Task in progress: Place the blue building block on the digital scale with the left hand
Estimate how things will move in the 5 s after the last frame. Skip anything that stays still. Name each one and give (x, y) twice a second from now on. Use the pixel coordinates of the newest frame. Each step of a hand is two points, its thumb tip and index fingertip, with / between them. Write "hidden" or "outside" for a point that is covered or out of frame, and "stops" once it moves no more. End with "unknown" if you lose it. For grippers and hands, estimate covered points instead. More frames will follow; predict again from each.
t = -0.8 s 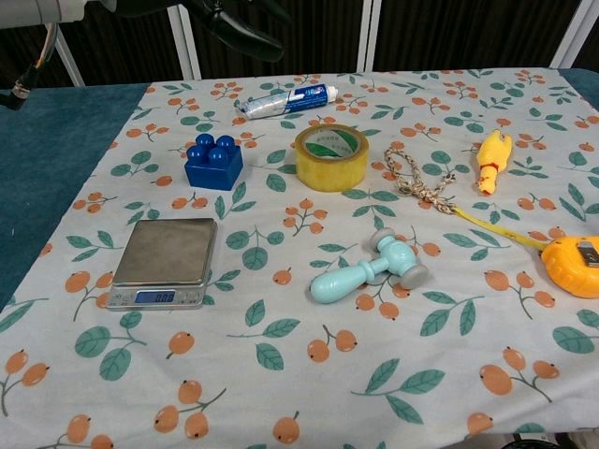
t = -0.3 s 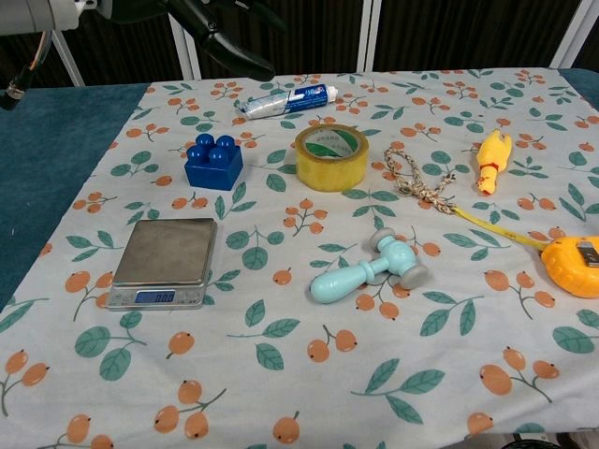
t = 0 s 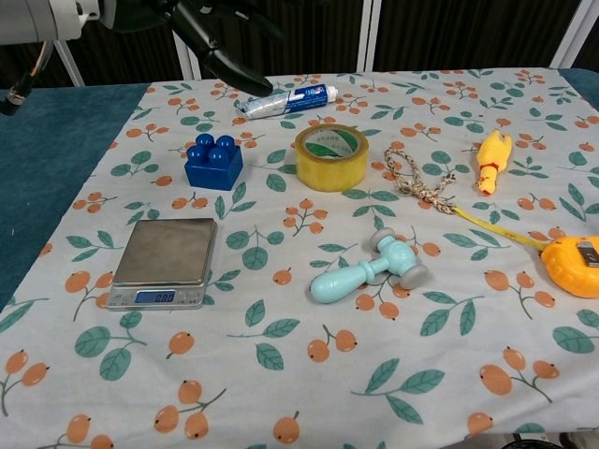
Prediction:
five-fingered robot hand: (269, 90)/(282, 37) (216, 73)/(251, 26) (52, 164)/(131, 83) (3, 269)/(61, 196) (0, 331)/(75, 263) (13, 361)/(95, 279) (24, 371)/(106, 292) (27, 375)/(109, 298) (30, 372)/(111, 296) (35, 373)/(116, 297) (38, 373)/(118, 299)

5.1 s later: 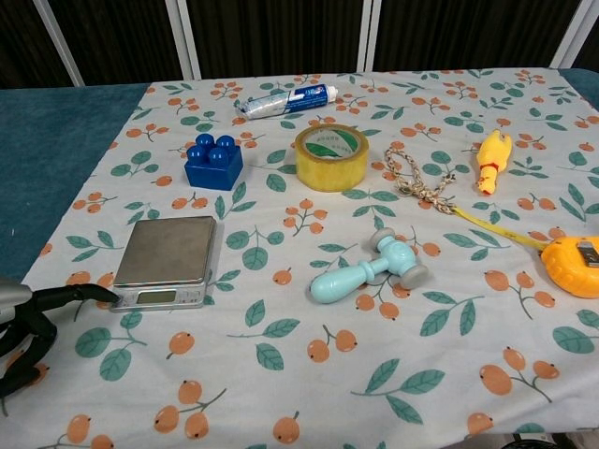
blue building block: (214, 164) (214, 164) (214, 164) (214, 164) (214, 164) (214, 164) (206, 158) (189, 123) (119, 180) (139, 219) (150, 240)
five-fingered robot hand: (38, 373)/(119, 299) (37, 375)/(119, 301) (46, 340)/(124, 239) (75, 217)/(125, 109) (146, 157)/(178, 75) (204, 192)/(236, 121) (212, 176)/(238, 136) (195, 144)/(223, 101) (119, 204)/(166, 159) (138, 245)/(187, 197) (140, 265)/(208, 189)

